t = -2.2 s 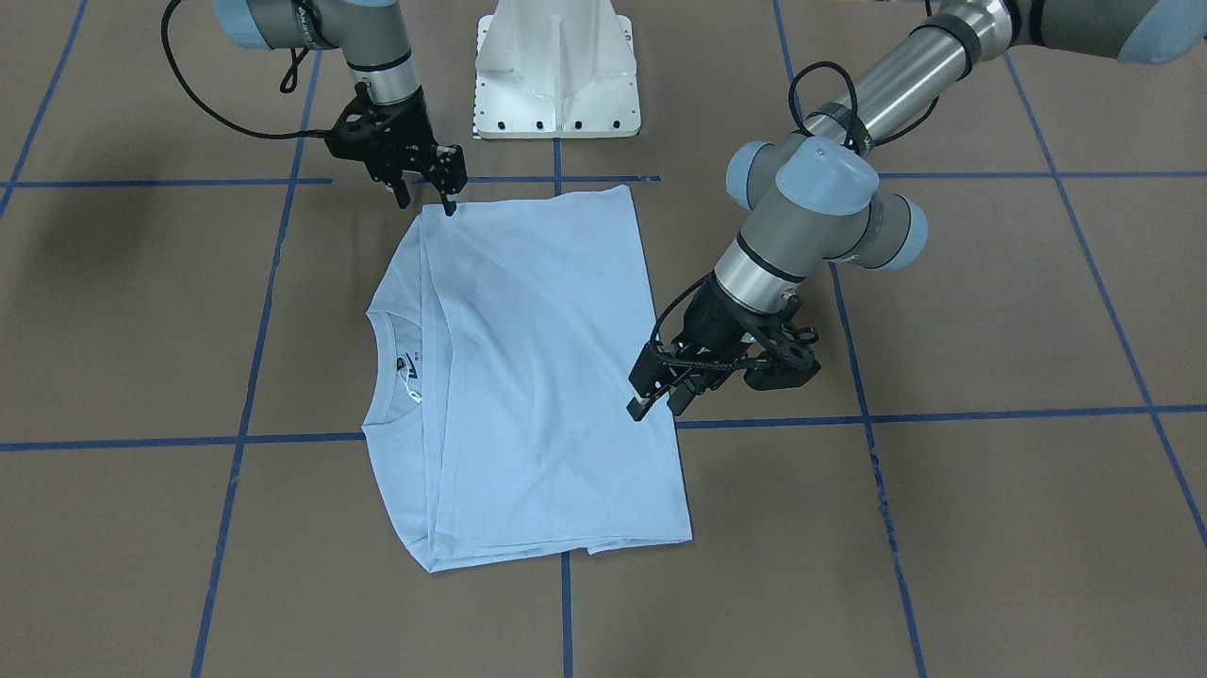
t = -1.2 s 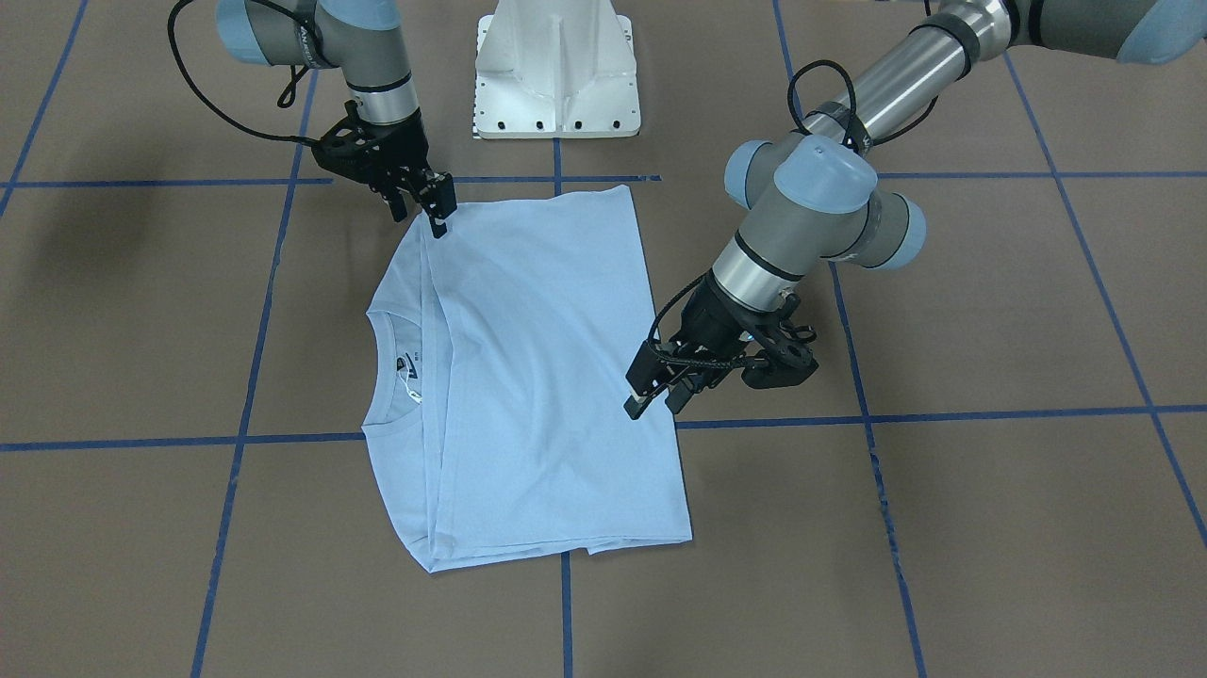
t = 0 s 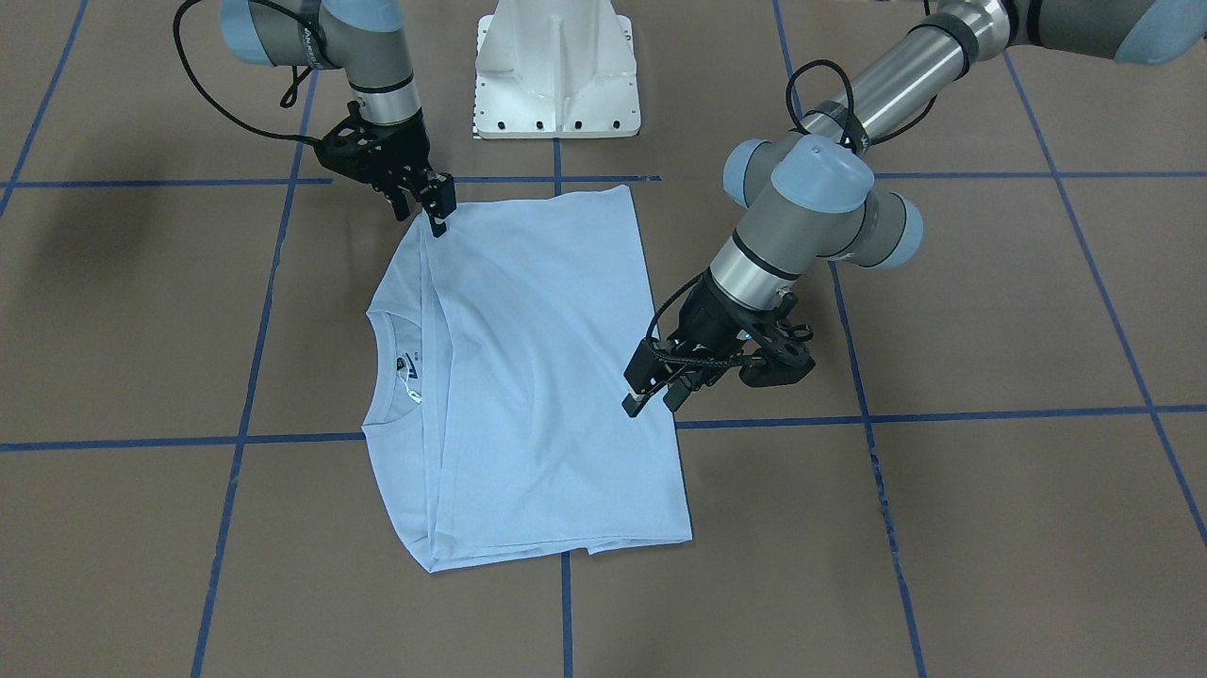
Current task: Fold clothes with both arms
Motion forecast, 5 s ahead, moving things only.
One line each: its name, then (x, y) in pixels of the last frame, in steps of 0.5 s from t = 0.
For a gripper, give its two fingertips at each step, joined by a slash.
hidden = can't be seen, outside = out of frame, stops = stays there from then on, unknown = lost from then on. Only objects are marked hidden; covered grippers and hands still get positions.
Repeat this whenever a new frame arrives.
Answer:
robot's left gripper: (667, 409)/(629, 413) (667, 409)/(629, 413) (668, 407)/(631, 412) (656, 350)/(622, 352) (650, 256)/(620, 259) (631, 192)/(601, 200) (636, 187)/(607, 196) (631, 187)/(611, 193) (607, 165)/(606, 165) (606, 184)/(605, 184) (628, 258)/(627, 258)
robot's right gripper: (440, 236)/(407, 222) (437, 235)/(410, 223) (428, 229)/(426, 228) (431, 216)/(429, 216) (430, 202)/(428, 201) (432, 198)/(430, 197) (433, 198)/(431, 197) (436, 197)/(434, 196) (437, 194)/(435, 193) (439, 187)/(437, 186) (413, 257)/(411, 256)

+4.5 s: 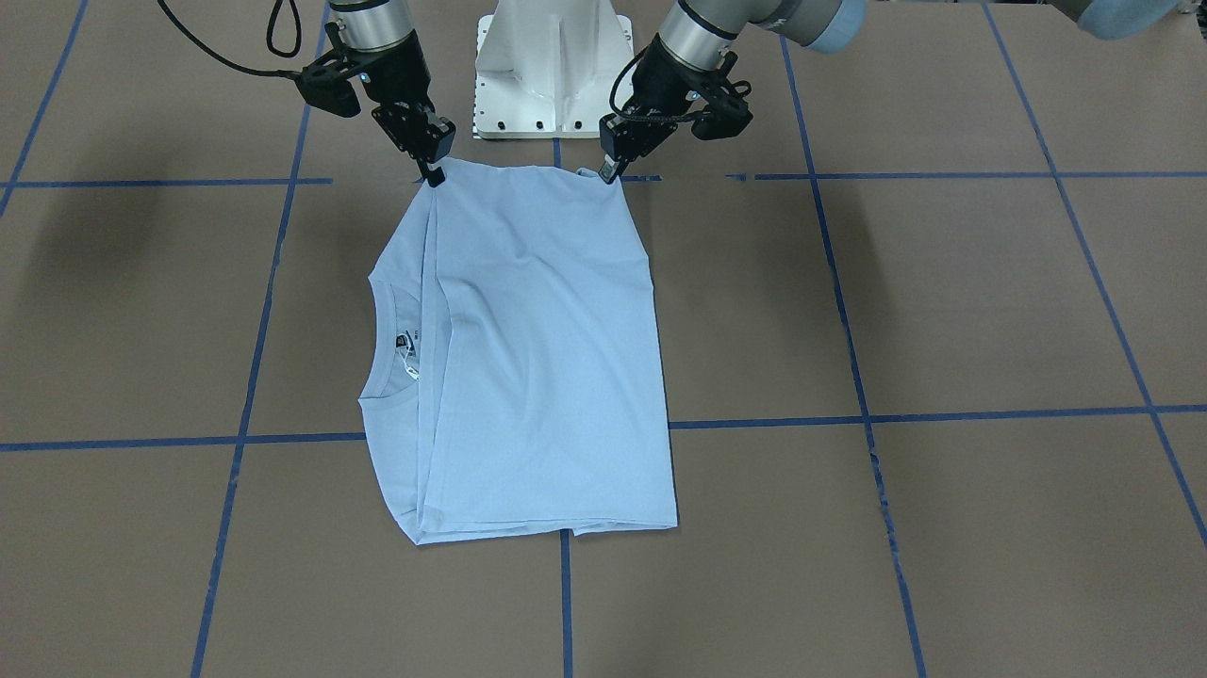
light blue T-shirt: (524, 360) (522, 390) (521, 421) (522, 434) (523, 439) (525, 443) stops
robot's left gripper: (606, 183)/(605, 183) (628, 255)/(627, 255) (622, 354)/(620, 355) (645, 450)/(643, 450) (685, 524)/(642, 525) (738, 500)/(667, 496) (943, 456)/(868, 433) outside/(1110, 376) outside/(1203, 340) outside/(1185, 258) outside/(1157, 210)
robot's right gripper: (439, 186)/(437, 185) (414, 254)/(412, 253) (400, 361)/(398, 360) (419, 472)/(416, 469) (401, 553)/(357, 531) (355, 564)/(286, 537) (91, 569)/(8, 559) outside outside outside outside

